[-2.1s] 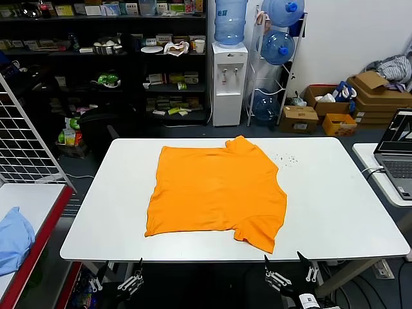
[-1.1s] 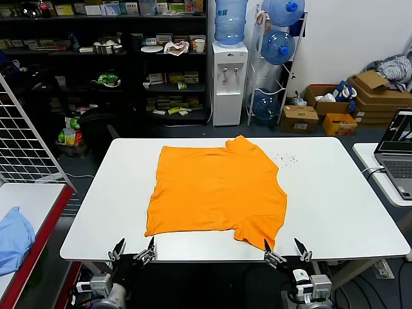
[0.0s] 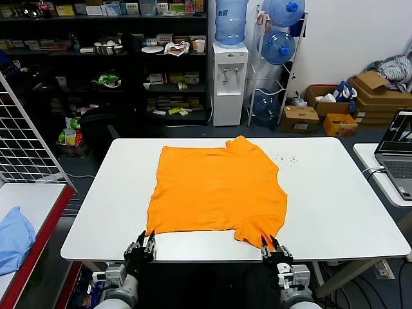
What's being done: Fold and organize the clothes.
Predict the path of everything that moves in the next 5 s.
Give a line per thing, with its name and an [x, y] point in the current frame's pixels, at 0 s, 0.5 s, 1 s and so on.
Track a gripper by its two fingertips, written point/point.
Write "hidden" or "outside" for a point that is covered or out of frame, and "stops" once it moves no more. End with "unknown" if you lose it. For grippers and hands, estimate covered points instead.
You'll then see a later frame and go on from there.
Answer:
orange T-shirt: [219, 192] [219, 194] [224, 203] [226, 204] [226, 198] [226, 192] stops
robot's left gripper: [147, 234]/[155, 233] [150, 235]/[151, 235] [150, 243]/[152, 243] [149, 237]/[151, 236] [153, 208]/[154, 208] [153, 192]/[155, 192] [146, 194]/[161, 194] [143, 214]/[166, 214] [142, 219]/[165, 218] [146, 219]/[162, 218] [156, 219]/[159, 219]
robot's right gripper: [268, 231]/[262, 231] [268, 233]/[266, 233] [282, 250]/[280, 250] [285, 231]/[283, 231] [280, 199]/[278, 199] [278, 184]/[271, 184] [287, 183]/[266, 184] [296, 205]/[272, 208] [296, 214]/[275, 216] [290, 215]/[282, 216] [288, 215]/[286, 215]

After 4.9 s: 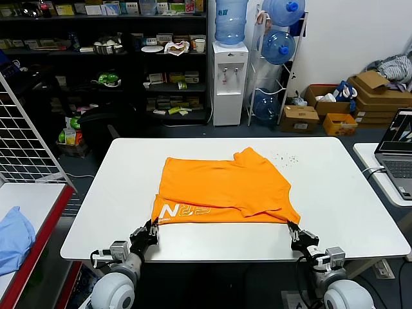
orange T-shirt: [226, 190] [225, 193] [226, 207] [227, 214] stops
robot's left gripper: [155, 219]/[159, 219] [151, 218]/[153, 218] [148, 232]/[150, 232] [145, 240]/[155, 241] [135, 208]/[159, 208] [146, 177]/[167, 175] [156, 177]/[175, 176] [159, 176]/[178, 175] [159, 177]/[173, 177] [166, 178]/[169, 178] [164, 176]/[165, 176]
robot's right gripper: [287, 215]/[286, 215] [294, 218]/[292, 218] [301, 238]/[299, 238] [311, 235]/[298, 236] [311, 184]/[285, 185] [286, 157]/[265, 155] [270, 160]/[250, 158] [262, 164]/[242, 162] [259, 165]/[243, 163] [254, 164]/[250, 164] [262, 162]/[260, 161]

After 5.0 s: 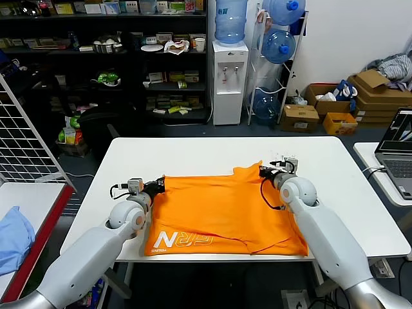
orange T-shirt: [227, 214] [227, 217] [227, 223] [227, 229] [227, 229] [227, 229] [227, 229] [227, 228] [204, 227] [165, 225] [147, 224]
robot's left gripper: [164, 176]/[165, 176] [164, 178]/[165, 178] [164, 191]/[166, 191] [159, 207]/[162, 207] [147, 215]/[164, 217] [144, 221]/[167, 222] [151, 225]/[164, 225] [159, 226]/[160, 226] [149, 216]/[150, 216] [102, 211]/[104, 211] [62, 205]/[64, 205]
robot's right gripper: [262, 162]/[260, 161] [274, 171]/[272, 171] [279, 184]/[277, 184] [283, 199]/[276, 200] [297, 203]/[275, 205] [302, 206]/[277, 207] [304, 207]/[278, 208] [304, 206]/[278, 207] [300, 203]/[275, 204] [292, 197]/[268, 198] [290, 197]/[266, 198]

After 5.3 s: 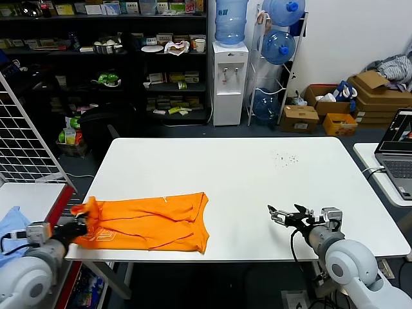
orange T-shirt: [144, 224] [160, 224] [165, 224] [169, 223] [171, 223] [171, 223] [171, 223] [171, 223] [171, 223] [151, 219] [130, 215]
robot's left gripper: [87, 210]/[89, 210] [153, 213]/[154, 213] [184, 208]/[186, 207] [187, 202]/[196, 201] [142, 210]/[165, 208] [127, 215]/[148, 215] [127, 214]/[147, 214] [137, 216]/[147, 216] [143, 214]/[144, 214] [143, 204]/[145, 204] [118, 191]/[119, 191]
robot's right gripper: [292, 200]/[268, 200] [298, 206]/[274, 205] [296, 209]/[272, 207] [296, 209]/[272, 208] [293, 210]/[269, 208] [293, 212]/[269, 210] [293, 213]/[269, 211] [293, 212]/[269, 210] [293, 212]/[269, 210] [293, 208]/[269, 207] [289, 201]/[266, 202]

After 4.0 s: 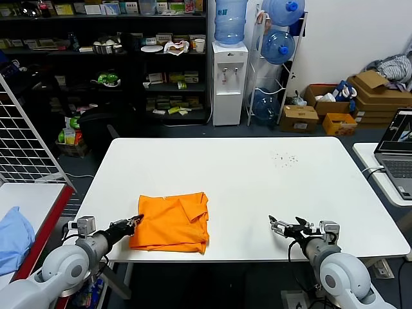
orange T-shirt: [171, 223] [150, 219] [129, 215] [111, 211] [104, 209] [128, 208] [172, 207] [217, 206] [234, 206] stops
robot's left gripper: [143, 214]/[144, 214] [143, 203]/[144, 203] [116, 191]/[118, 191] [87, 182]/[88, 182] [74, 179]/[76, 179] [145, 186]/[147, 186] [236, 187]/[237, 186] [262, 186]/[264, 185] [246, 180]/[261, 177] [162, 185]/[184, 183] [128, 212]/[156, 217]
robot's right gripper: [293, 212]/[269, 210] [293, 208]/[269, 207] [289, 200]/[266, 201] [290, 198]/[267, 200] [296, 201]/[272, 201] [304, 208]/[279, 206] [322, 214]/[295, 210] [328, 212]/[300, 208] [326, 193]/[298, 195] [328, 191]/[300, 195] [332, 209]/[302, 213]

